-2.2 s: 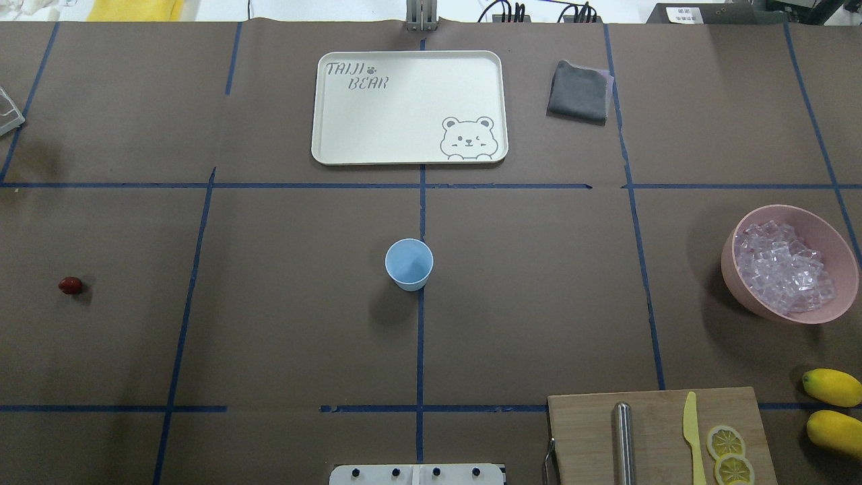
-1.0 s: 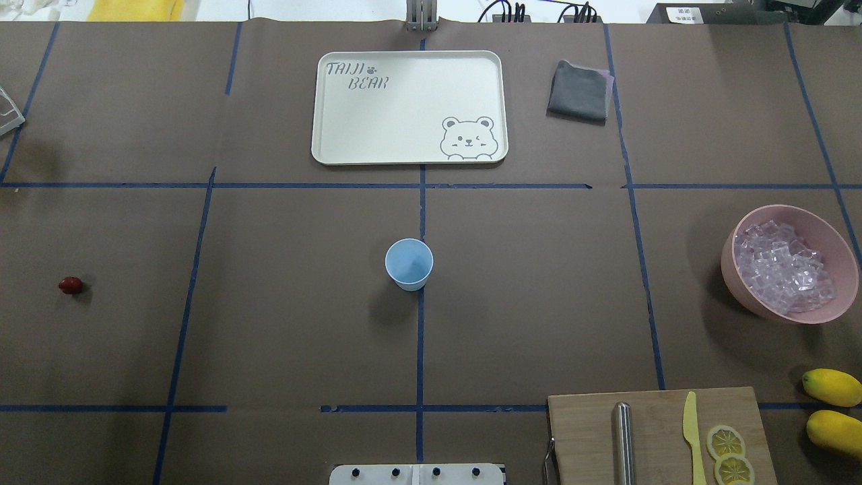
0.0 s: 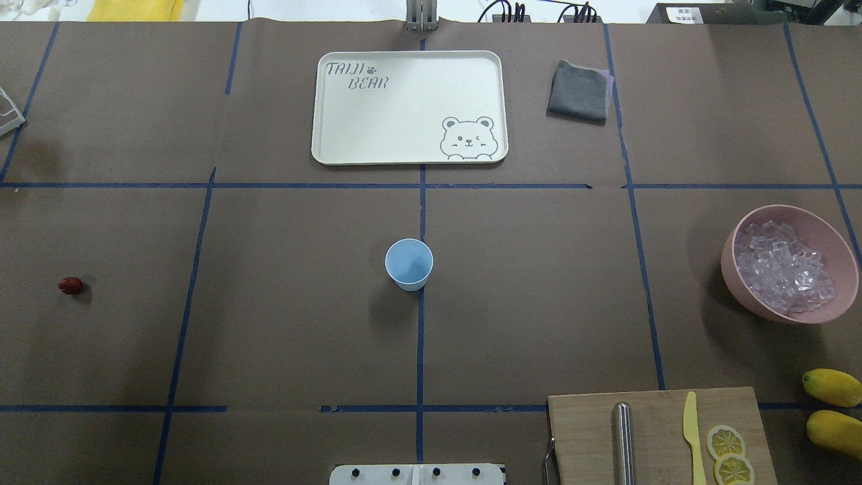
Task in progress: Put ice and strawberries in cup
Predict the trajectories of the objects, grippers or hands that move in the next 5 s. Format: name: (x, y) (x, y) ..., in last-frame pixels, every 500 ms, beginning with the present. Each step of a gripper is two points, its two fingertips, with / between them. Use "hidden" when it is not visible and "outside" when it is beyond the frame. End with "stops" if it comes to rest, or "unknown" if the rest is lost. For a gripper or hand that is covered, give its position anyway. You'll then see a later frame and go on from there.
clear ice cube: (795, 294) (795, 294) (795, 294) (795, 294) (795, 294) (797, 292) (805, 285) (806, 276) (742, 242) (677, 209) hidden
black robot gripper: outside outside outside (789, 298)/(808, 301) (783, 293)/(801, 295) (786, 289)/(803, 292) (796, 282)/(812, 285) (799, 273)/(814, 276) (734, 241)/(750, 241) (668, 208)/(686, 206) (594, 208)/(613, 206)

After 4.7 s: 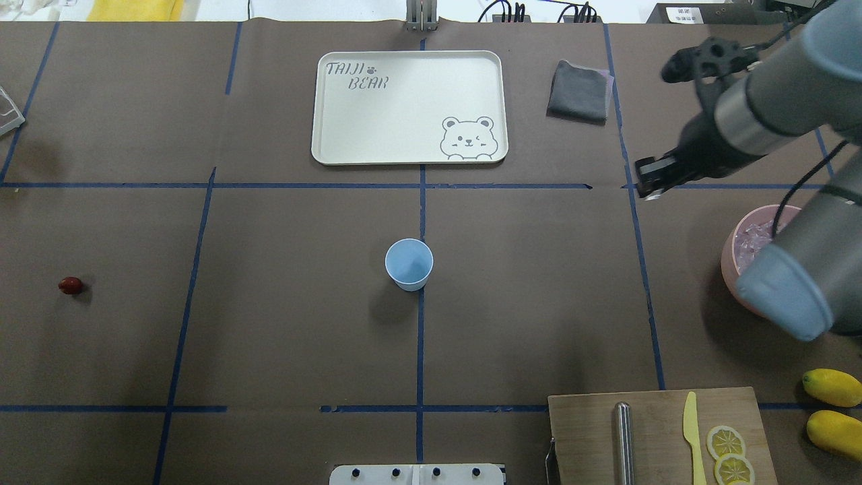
clear ice cube: (652, 195) hidden hidden hidden hidden (414, 272) stops
black robot gripper: (642, 195)/(661, 193) (563, 216)/(582, 214) (484, 236)/(502, 235) (405, 257)/(422, 256) (398, 263)/(417, 263) (417, 251)/(443, 249) (492, 214)/(520, 206) (609, 195)/(632, 184) (715, 205)/(732, 199) (752, 222)/(769, 219) (765, 240)/(782, 238)

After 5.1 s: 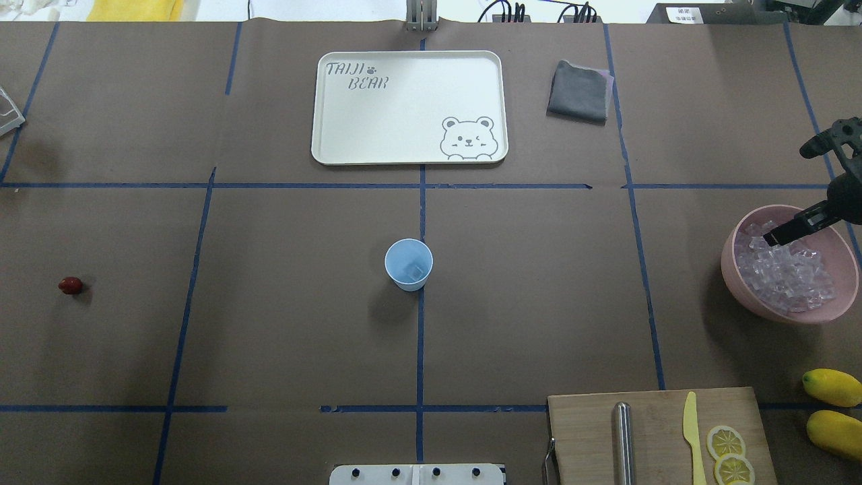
clear ice cube: (776, 263) (776, 263) (776, 263) (776, 263) (781, 260) (776, 240) (729, 186) (608, 185) (493, 213) (420, 239) hidden
black robot gripper: (768, 244)/(785, 243) (758, 250)/(776, 248) (758, 259)/(776, 258) (765, 263)/(781, 261) (777, 259)/(789, 258) (770, 239)/(785, 238) (722, 186)/(738, 182) (598, 187)/(617, 182) (483, 214)/(503, 212) (410, 240)/(429, 239) (398, 266)/(416, 266)

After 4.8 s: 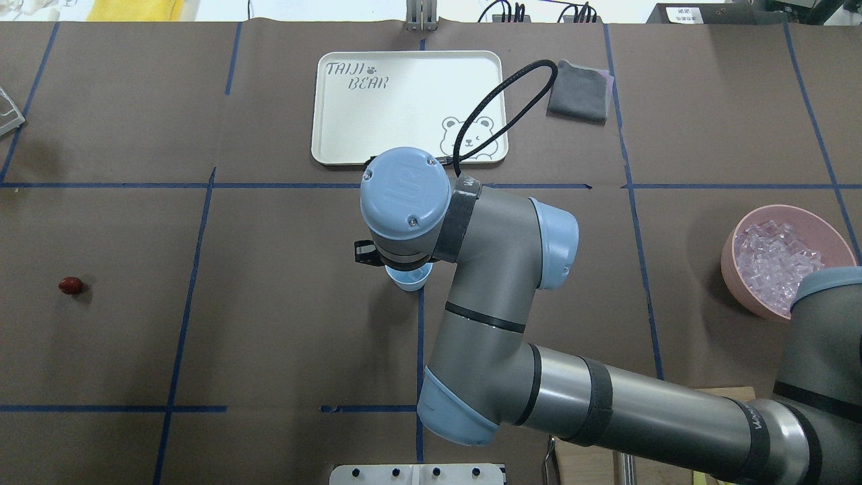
black robot gripper: (397, 264)/(415, 264) (400, 270)/(417, 270) (400, 271)/(418, 271) (395, 271)/(423, 271) (386, 266)/(415, 266) (392, 252)/(421, 252) (442, 227)/(472, 223) (563, 209)/(588, 200) (711, 203)/(731, 195) (786, 214)/(806, 210) (791, 232)/(811, 230)

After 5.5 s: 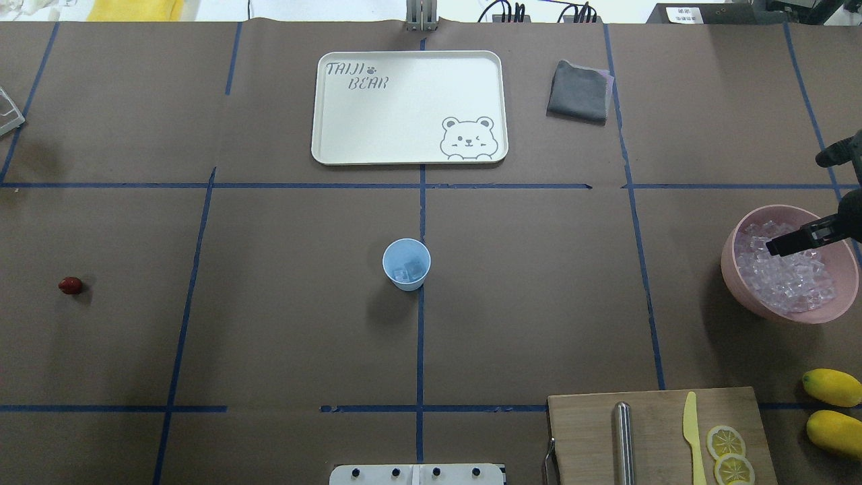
clear ice cube: (773, 288) (773, 288) (773, 288) (773, 288) (773, 286) (773, 270) (719, 258) (606, 250) (492, 242) (422, 249) (402, 259)
black robot gripper: (772, 253)/(791, 252) (758, 274)/(778, 275) (758, 284)/(778, 286) (760, 287)/(779, 289) (768, 283)/(783, 286) (767, 267)/(783, 269) (712, 256)/(729, 257) (597, 251)/(615, 251) (483, 245)/(501, 244) (413, 253)/(431, 251) (393, 260)/(412, 259)

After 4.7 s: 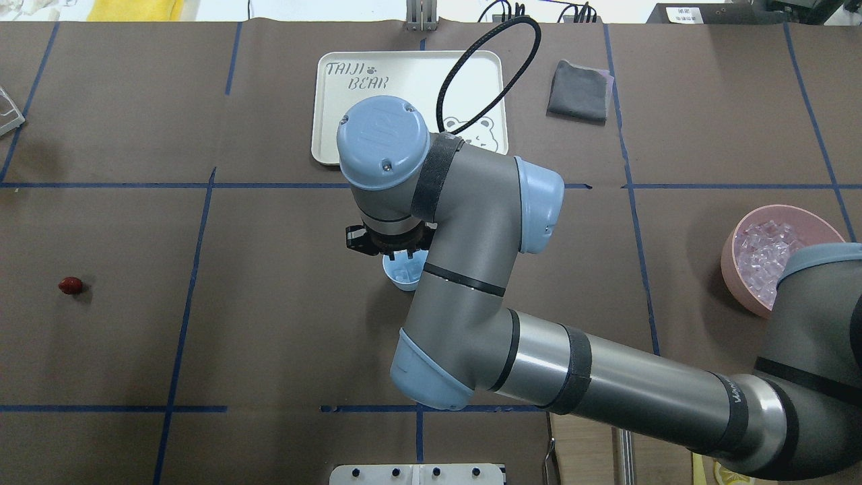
black robot gripper: (392, 257)/(411, 256) (392, 261)/(413, 260) (389, 259)/(421, 257) (450, 222)/(481, 216) (511, 185)/(541, 175) (688, 162)/(711, 150) (797, 172)/(818, 163) outside outside outside outside

